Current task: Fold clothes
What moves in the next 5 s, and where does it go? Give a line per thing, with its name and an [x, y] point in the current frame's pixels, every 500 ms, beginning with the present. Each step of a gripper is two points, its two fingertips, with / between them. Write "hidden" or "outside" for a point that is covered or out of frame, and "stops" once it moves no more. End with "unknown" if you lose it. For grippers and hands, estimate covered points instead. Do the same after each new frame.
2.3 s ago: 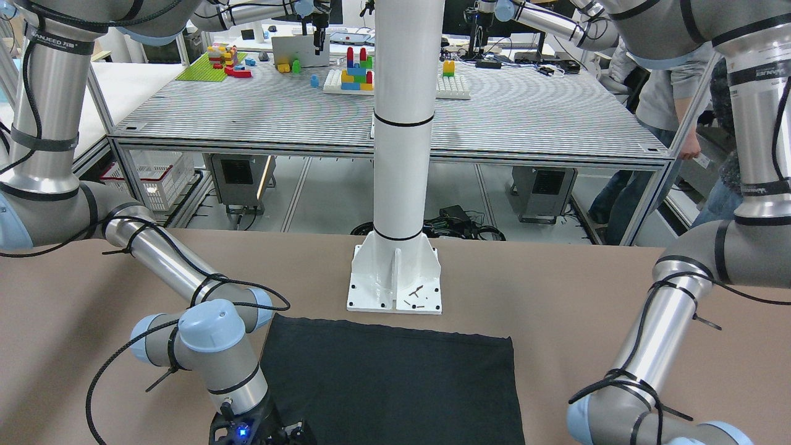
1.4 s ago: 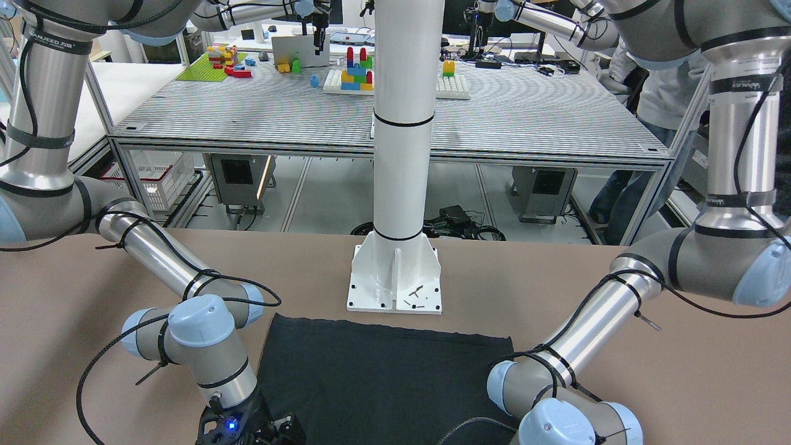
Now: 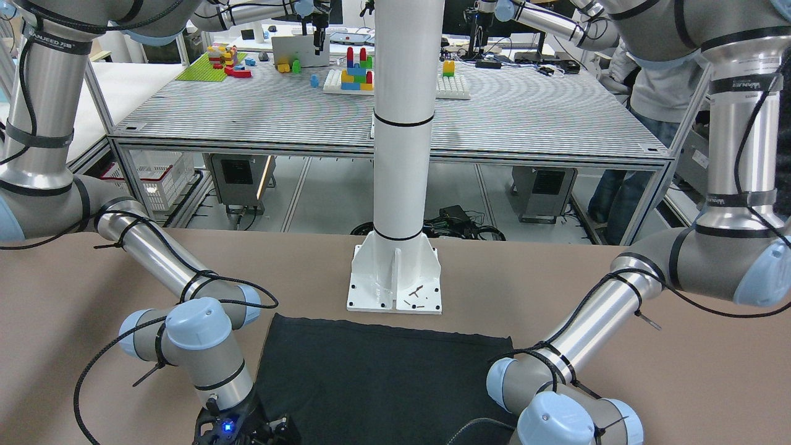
left gripper: outside outside [276, 346]/[303, 357] [274, 337]/[297, 346] [271, 323]/[289, 327] [270, 316]/[283, 318] stops
right gripper: outside outside [468, 428]/[513, 433] [466, 424]/[513, 429] [461, 417]/[512, 423] [468, 402]/[516, 407] [488, 375]/[524, 378] [499, 358]/[525, 361] [502, 349]/[520, 352] [505, 341]/[514, 345] [510, 336]/[516, 338]

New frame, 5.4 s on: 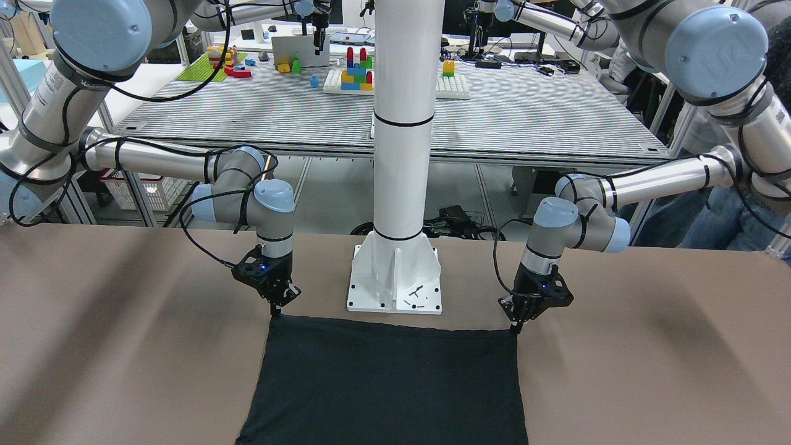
black cloth: [386, 386] [383, 384] [378, 389] [353, 403] [316, 422] [280, 441] hidden hidden hidden hidden hidden
left gripper: [273, 315]/[277, 316] [269, 316]/[272, 317] [262, 336]/[266, 337] outside outside outside outside outside outside outside outside
right gripper: [513, 331]/[517, 333] [512, 339]/[515, 340] [512, 368]/[515, 370] outside outside outside outside outside outside outside outside

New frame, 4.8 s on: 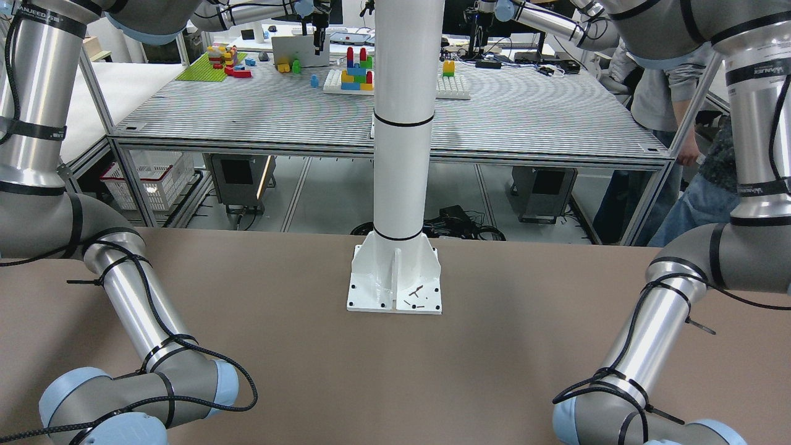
black cloth: hidden hidden hidden hidden hidden hidden hidden hidden [312, 412] [319, 405] [327, 398]
left gripper: outside outside outside outside outside outside outside outside [274, 352]/[278, 349] [288, 340]/[293, 336] [303, 328]/[307, 323]

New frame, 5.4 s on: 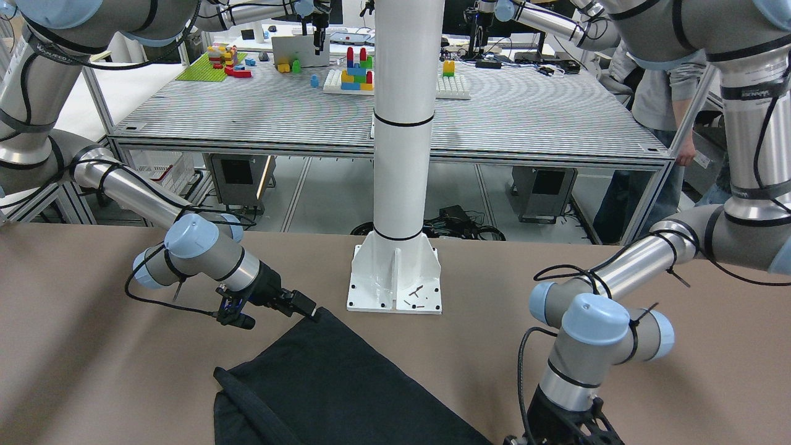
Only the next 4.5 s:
black cloth: [332, 393] [332, 393] [332, 393] [343, 396] [360, 400] [376, 404] [386, 407] stops
left gripper: [314, 319]/[318, 314] [302, 329]/[314, 326] [289, 339]/[310, 339] [282, 345]/[307, 347] [277, 349]/[304, 353] [273, 354]/[302, 359] [269, 360]/[298, 366] [271, 372]/[303, 378] [284, 388]/[322, 388] [304, 398]/[342, 393]

